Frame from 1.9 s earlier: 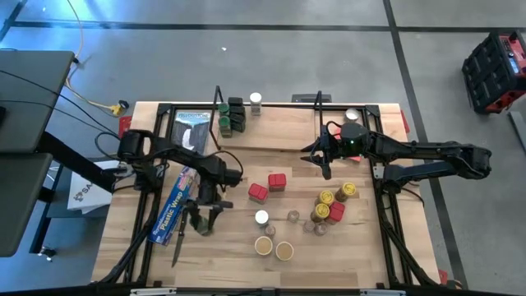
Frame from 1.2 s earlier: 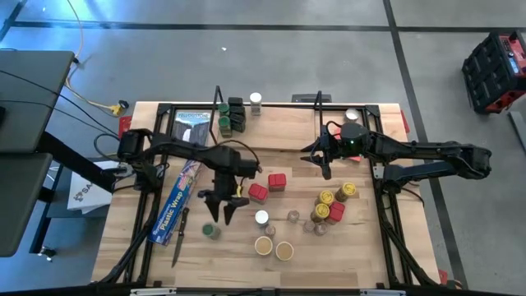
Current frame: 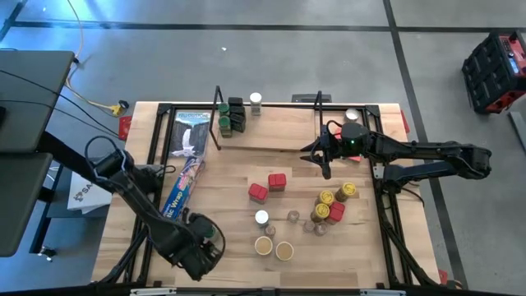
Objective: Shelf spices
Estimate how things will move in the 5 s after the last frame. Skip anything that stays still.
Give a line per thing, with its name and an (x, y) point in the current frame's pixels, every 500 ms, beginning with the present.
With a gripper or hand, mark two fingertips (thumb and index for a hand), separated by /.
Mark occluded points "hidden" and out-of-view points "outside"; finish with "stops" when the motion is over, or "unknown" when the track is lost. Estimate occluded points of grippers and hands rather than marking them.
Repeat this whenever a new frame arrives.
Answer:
green-lidded spice jar: (211, 232) hidden hidden hidden hidden (261, 136) (265, 132) (271, 125) (277, 119) stops
robot's left gripper: (197, 237)/(209, 246) (205, 230)/(217, 238) (209, 223)/(219, 234) (207, 226)/(214, 239) (213, 223)/(218, 233) (234, 155)/(237, 162) (231, 92)/(231, 93) (249, 102)/(250, 103) (280, 129)/(280, 129) (244, 162)/(244, 162) (224, 177)/(228, 182)
robot's right gripper: (300, 157)/(300, 151) (300, 157)/(300, 151) (300, 158)/(300, 151) (300, 158)/(300, 152) (300, 158)/(300, 152) (300, 158)/(300, 151) (299, 156)/(299, 149) (301, 145)/(302, 139) (307, 132)/(309, 125) (292, 117)/(293, 107) (290, 119)/(288, 105)

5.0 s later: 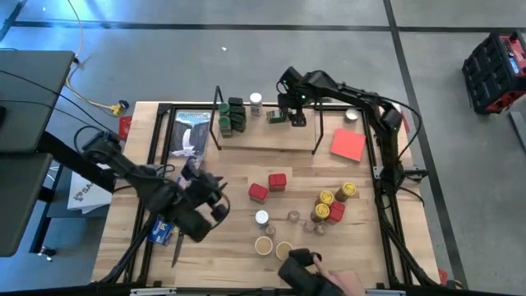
green-lidded spice jar: (278, 117) (278, 118) (279, 118) (276, 119) (287, 154) (295, 176) (298, 179) (295, 176) (292, 173) (289, 172) (288, 176)
hand on the right: (308, 277)/(315, 256) (305, 278)/(311, 260) (305, 281)/(311, 266) outside outside outside outside outside outside outside outside
robot's left gripper: (224, 177)/(228, 182) (223, 182)/(227, 188) (223, 182)/(227, 188) (226, 175)/(231, 181) (242, 168)/(251, 179) (282, 162)/(288, 175) (291, 170)/(295, 183) (289, 166)/(294, 179) (288, 166)/(292, 178) (285, 170)/(289, 182) (290, 173)/(292, 183)
robot's right gripper: (290, 119)/(288, 105) (288, 124)/(287, 113) (288, 125)/(287, 117) (288, 127)/(286, 117) (304, 158)/(300, 148) (306, 169)/(302, 162) (308, 168)/(303, 161) (308, 163)/(304, 155) (302, 164)/(298, 157) (300, 168)/(296, 161) (297, 171)/(293, 165)

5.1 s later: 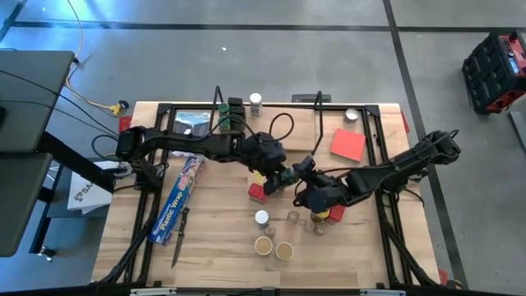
green-lidded spice jar: (288, 177) (286, 177) (272, 181) (265, 185) (267, 185) (270, 184) (273, 185) (272, 185) (272, 183) (267, 167) (253, 133)
robot's left gripper: (290, 174)/(291, 183) (284, 174)/(285, 185) (266, 175)/(268, 187) (268, 178)/(270, 190) (269, 179)/(271, 191) (267, 175)/(270, 196) (264, 167)/(269, 192) (273, 172)/(277, 194) (276, 177)/(277, 189) (275, 173)/(277, 186) (270, 137)/(274, 149)
robot's right gripper: (297, 173)/(293, 166) (305, 174)/(302, 162) (313, 183)/(313, 166) (282, 189)/(279, 172) (268, 188)/(265, 177) (272, 188)/(270, 177) (272, 192)/(270, 181) (271, 192)/(269, 181) (272, 194)/(269, 180) (278, 186)/(276, 170) (289, 177)/(289, 161)

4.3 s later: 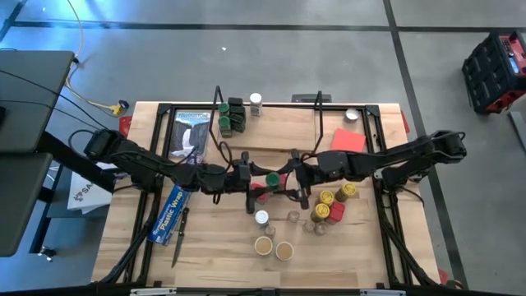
green-lidded spice jar: (272, 181) (258, 147) (244, 112) (233, 85) (232, 86) (231, 88) (232, 88) (232, 90) (230, 92) (230, 95) (229, 99)
hand on the left: outside outside outside (197, 287)/(190, 277) (200, 283)/(192, 271) (203, 280)/(194, 265) stops
robot's left gripper: (275, 175)/(277, 188) (274, 161)/(277, 174) (255, 93)/(260, 104) (240, 73)/(243, 84) (233, 73)/(237, 82) (234, 79)/(237, 88) (237, 81)/(240, 90) (237, 81)/(240, 90) (233, 84)/(236, 93) (235, 90)/(237, 98) (234, 92)/(236, 100)
robot's right gripper: (274, 191)/(271, 175) (284, 180)/(284, 164) (290, 177)/(291, 161) stops

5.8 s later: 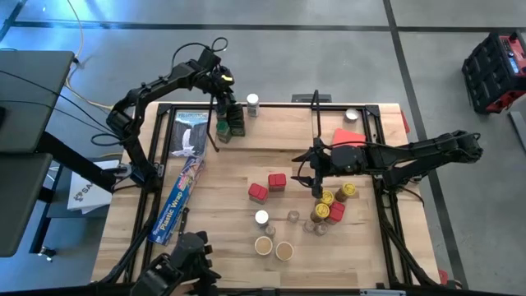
hand on the left: (198, 281)/(191, 266) (195, 284)/(187, 268) (194, 285)/(187, 269) (195, 286)/(188, 270) (201, 289)/(193, 274) (205, 291)/(196, 276) (207, 293)/(198, 278) outside outside outside outside
robot's left gripper: (232, 93)/(235, 102) (228, 93)/(231, 102) (227, 95)/(230, 104) (225, 91)/(229, 102) (235, 91)/(238, 100) (230, 98)/(232, 103) (232, 92)/(234, 97) (240, 117)/(241, 120) (248, 146)/(248, 147) (246, 138)/(246, 138) (244, 133)/(244, 133)

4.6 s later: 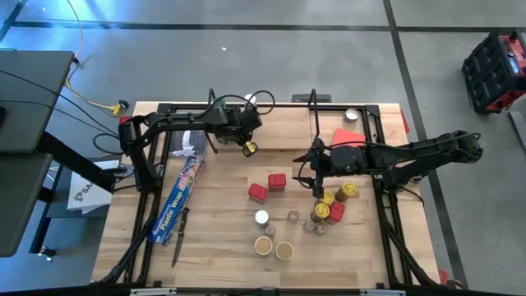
robot's left gripper: (246, 137)/(246, 137) (244, 133)/(244, 133) (241, 130)/(241, 131) (241, 135)/(241, 135) (238, 130)/(238, 130) (238, 131)/(238, 131) (254, 130)/(254, 130) (258, 132)/(258, 132) (245, 184)/(245, 184) (236, 183)/(237, 184) (233, 181)/(237, 184)
robot's right gripper: (292, 177)/(293, 162) (292, 178)/(293, 162) (292, 178)/(293, 162) (292, 178)/(293, 162) (292, 178)/(293, 162) (292, 178)/(293, 162) (293, 175)/(294, 160) (294, 189)/(291, 174) (273, 213)/(269, 198) (259, 225)/(253, 211) (261, 227)/(256, 214)

